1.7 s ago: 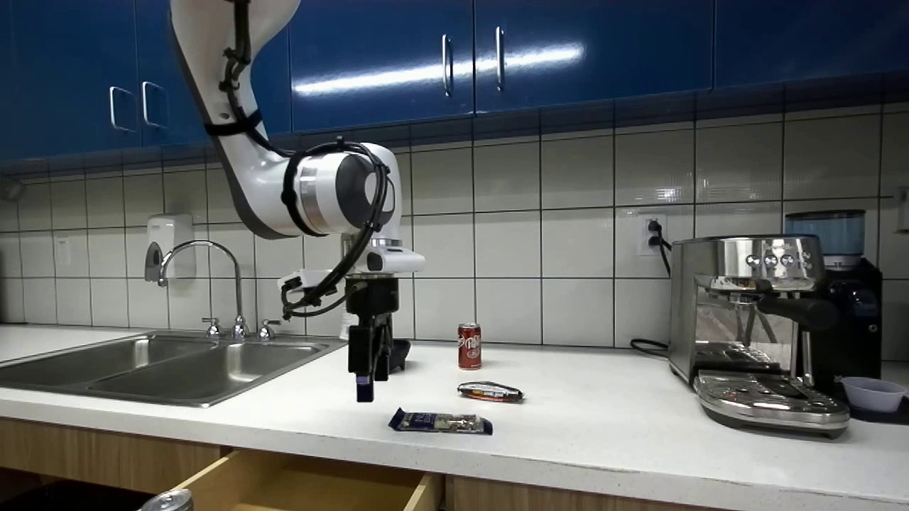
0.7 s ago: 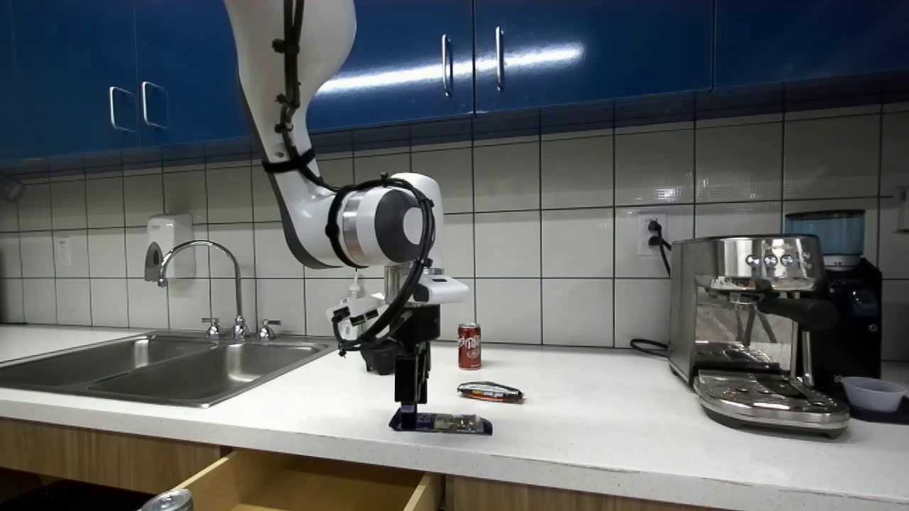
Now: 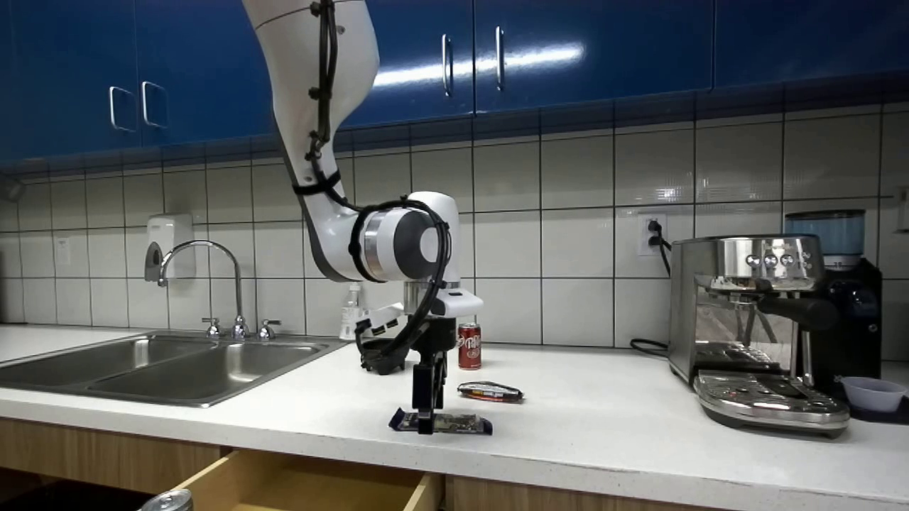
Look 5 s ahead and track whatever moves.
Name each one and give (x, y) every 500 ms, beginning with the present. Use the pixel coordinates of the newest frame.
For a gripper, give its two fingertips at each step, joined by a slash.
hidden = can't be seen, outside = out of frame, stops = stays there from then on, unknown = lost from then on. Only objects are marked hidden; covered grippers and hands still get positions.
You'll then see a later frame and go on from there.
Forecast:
blue snack bar: (440, 423) (440, 423) (440, 424) (439, 422) (418, 413) (374, 413) (322, 433) (284, 460) (273, 478) (266, 490) hidden
gripper: (429, 434)/(436, 410) (432, 432)/(438, 409) (434, 435)/(438, 420) (436, 432)/(437, 424) (420, 420)/(422, 412) (370, 421)/(373, 413) (316, 441)/(324, 432) (274, 468)/(288, 458) (263, 484)/(280, 474) (252, 502)/(269, 492) (240, 507)/(275, 487)

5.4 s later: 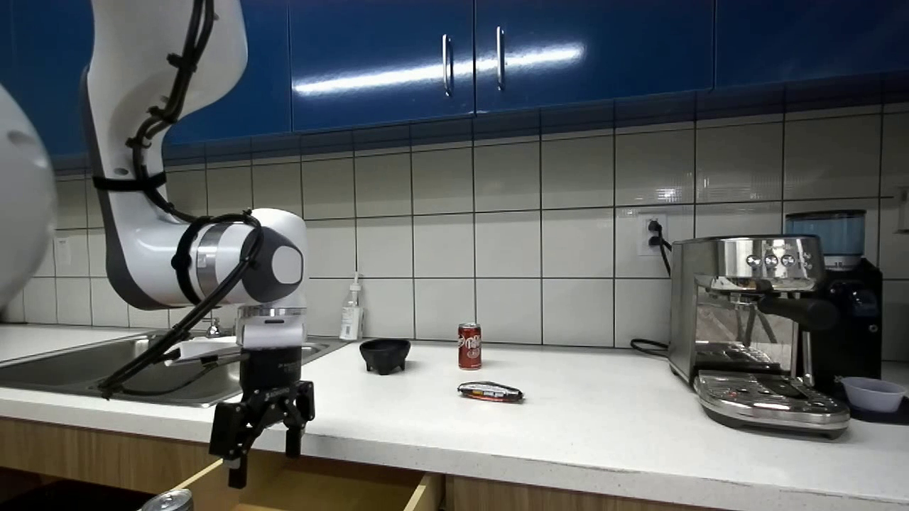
gripper: (242, 486)/(289, 458) (266, 455)/(309, 429) (326, 429)/(357, 404) (389, 404)/(406, 381) (437, 385)/(444, 364) (460, 381)/(464, 362) (476, 385)/(479, 367) (483, 391)/(485, 374) (482, 400)/(485, 383) (485, 398)/(487, 389) (490, 394)/(490, 391)

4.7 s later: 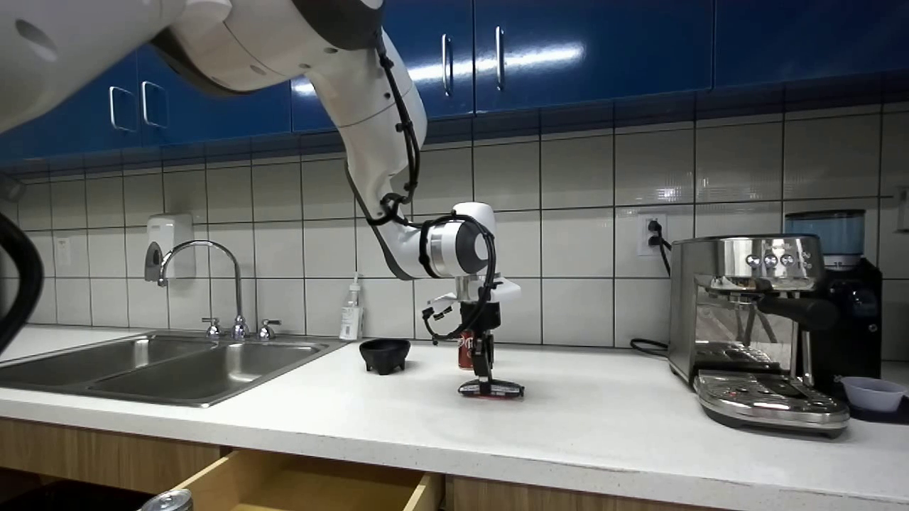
black and orange snack bar: (491, 389) (494, 386) (486, 376) (460, 374) (410, 391) (343, 414) (283, 444) (254, 478) (251, 501) hidden hidden
gripper: (487, 394)/(488, 390) (491, 393)/(491, 390) (486, 377)/(486, 375) (457, 378)/(457, 375) (406, 396)/(408, 393) (336, 417)/(340, 414) (271, 447)/(277, 443) (244, 483)/(253, 479) outside/(247, 510) outside outside

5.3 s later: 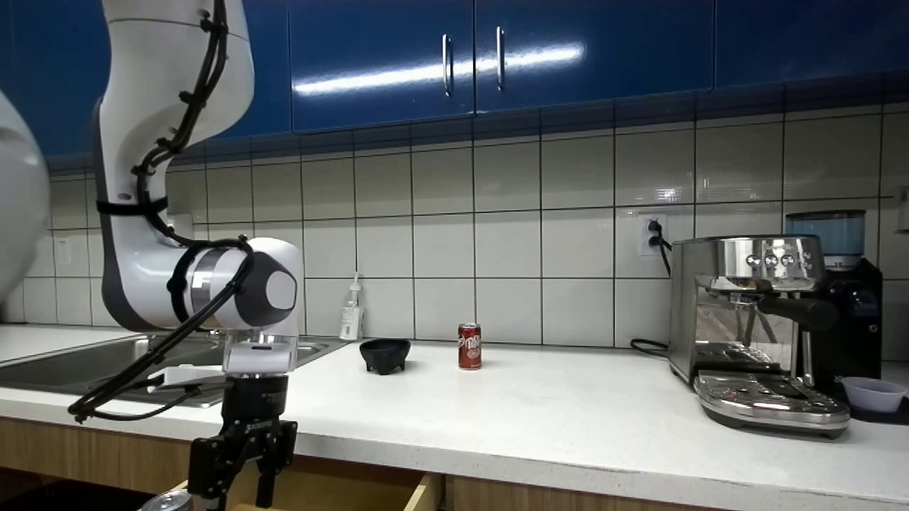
gripper: outside/(261, 506) (206, 508)/(260, 482) (196, 494)/(247, 468) (170, 505)/(205, 479) outside/(159, 499) outside outside outside outside outside outside

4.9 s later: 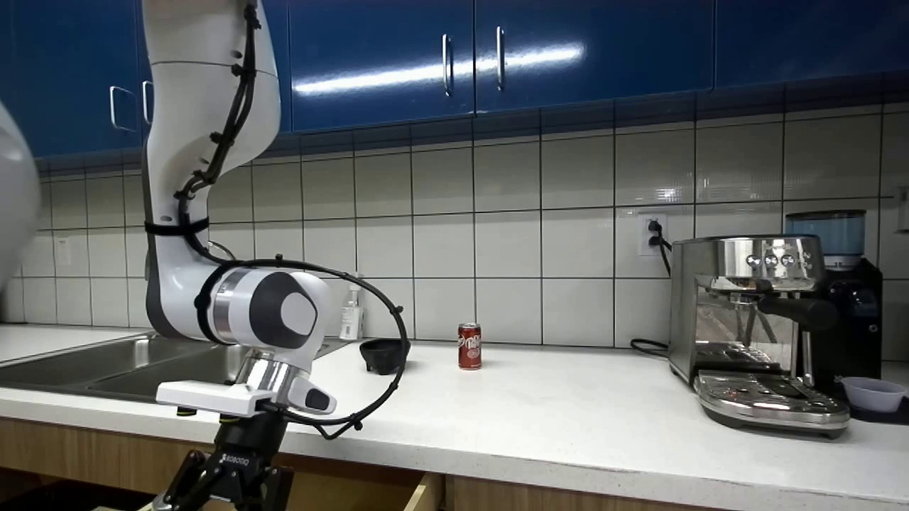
silver can: hidden hidden (197, 491) (202, 488) (207, 485) (211, 482) (216, 480) (219, 478) (219, 478) (219, 478) hidden
green can: hidden hidden (377, 506) (380, 504) (382, 502) (384, 500) (386, 498) (388, 497) (388, 497) (389, 495) (394, 489)
gripper: outside outside outside outside outside outside outside/(224, 509) (282, 509)/(225, 504) (282, 510)/(224, 504) outside outside

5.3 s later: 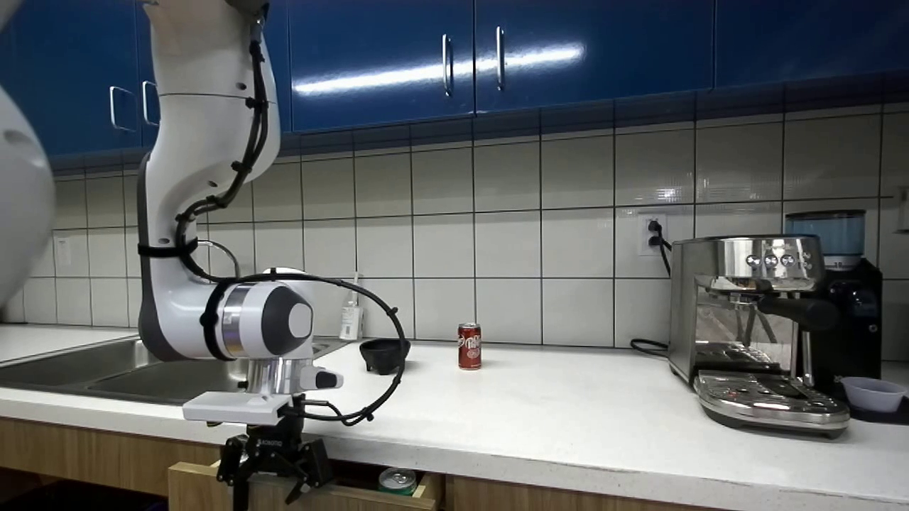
gripper: outside outside outside outside outside (298, 510)/(244, 507) (306, 504)/(256, 502) (308, 504)/(261, 499) (308, 505)/(261, 499) (307, 506)/(260, 499) (312, 497)/(261, 492)

